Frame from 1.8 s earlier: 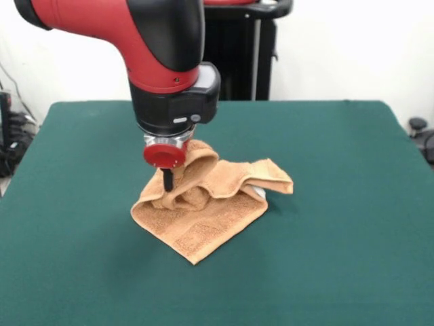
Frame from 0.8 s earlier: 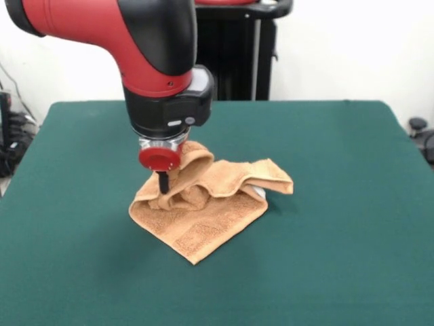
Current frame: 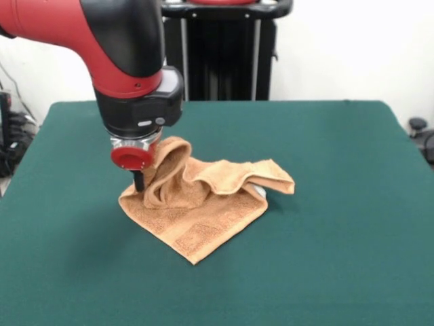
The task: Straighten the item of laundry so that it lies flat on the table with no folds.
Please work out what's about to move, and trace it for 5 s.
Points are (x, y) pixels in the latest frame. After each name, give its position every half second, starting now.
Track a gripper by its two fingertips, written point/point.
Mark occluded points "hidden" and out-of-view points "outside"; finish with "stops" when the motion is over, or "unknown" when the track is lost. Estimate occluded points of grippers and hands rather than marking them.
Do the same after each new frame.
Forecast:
orange towel: (197, 197) (197, 196) (197, 196) (196, 195) (194, 194) (193, 194) (192, 193) (188, 192) (184, 190) stops
gripper: (138, 188)/(142, 168) (141, 187)/(144, 167) (144, 185)/(146, 164) (140, 184)/(143, 164) (127, 183)/(127, 162) (123, 184)/(121, 163) (121, 185)/(119, 164) (107, 187)/(107, 167) (75, 183)/(77, 162) (65, 184)/(68, 163) (71, 189)/(74, 168)

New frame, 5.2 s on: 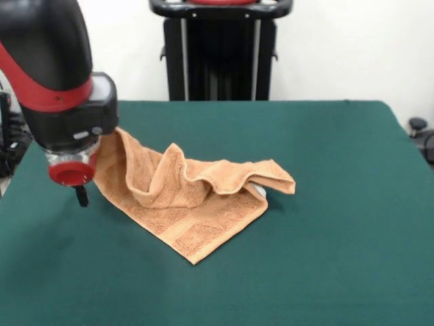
gripper: (79, 199)/(81, 177) (105, 229)/(105, 206) (118, 234)/(116, 211) (113, 214)/(112, 191) (104, 191)/(104, 168) (136, 178)/(134, 156) (148, 176)/(145, 155) (150, 174)/(147, 153) (156, 179)/(152, 159) (163, 179)/(159, 159) (172, 179)/(167, 160)

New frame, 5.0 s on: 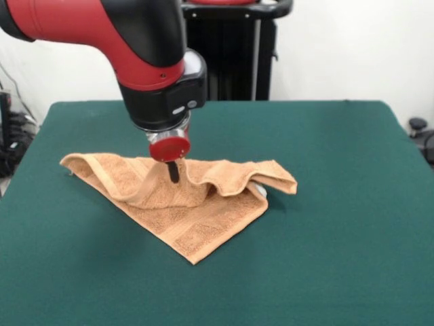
gripper: (172, 179)/(168, 160) (186, 177)/(181, 158) (189, 171)/(184, 152) (187, 164)/(184, 155) (199, 162)/(199, 162) (205, 163)/(205, 163) (196, 159)/(196, 159) (224, 163)/(224, 163) (233, 165)/(233, 165) (214, 162)/(214, 162) (204, 161)/(204, 161)

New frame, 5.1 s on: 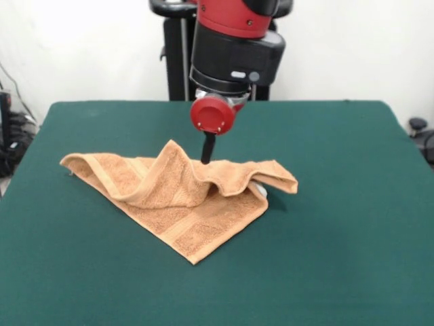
gripper: (204, 161)/(204, 161) (191, 170)/(191, 170) (185, 173)/(186, 169) (182, 177)/(189, 163) (189, 175)/(196, 160) (210, 168)/(214, 154) (201, 167)/(207, 153) (196, 159)/(203, 146) (190, 168)/(198, 155) (171, 175)/(180, 163) (160, 163)/(170, 152)

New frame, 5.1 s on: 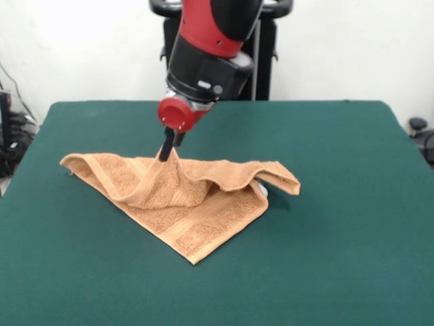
gripper: (162, 159)/(172, 148) (164, 153)/(175, 142) (158, 153)/(170, 142) (150, 154)/(163, 143) (155, 156)/(168, 146) (159, 159)/(172, 148) (170, 166)/(182, 155) (173, 169)/(184, 158) (171, 176)/(183, 164) (175, 178)/(183, 169) (179, 178)/(179, 178)

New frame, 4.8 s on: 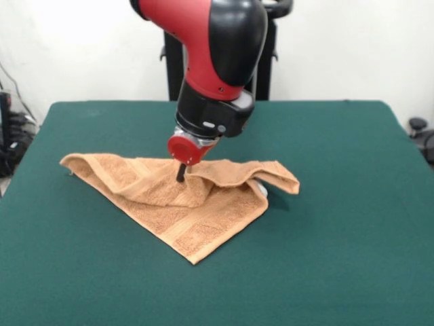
orange towel: (184, 194) (184, 194) (184, 194) (185, 193) (187, 191) (188, 190) (192, 187) (195, 185) (195, 183) (195, 181) (195, 178)
gripper: (180, 178)/(180, 178) (180, 178)/(180, 178) (181, 170)/(181, 170) (180, 160)/(180, 160) (179, 157)/(179, 157) (186, 152)/(186, 152) (199, 147)/(199, 147) (213, 138)/(213, 138) (216, 132)/(216, 132) (207, 127)/(207, 127) (206, 121)/(206, 121)

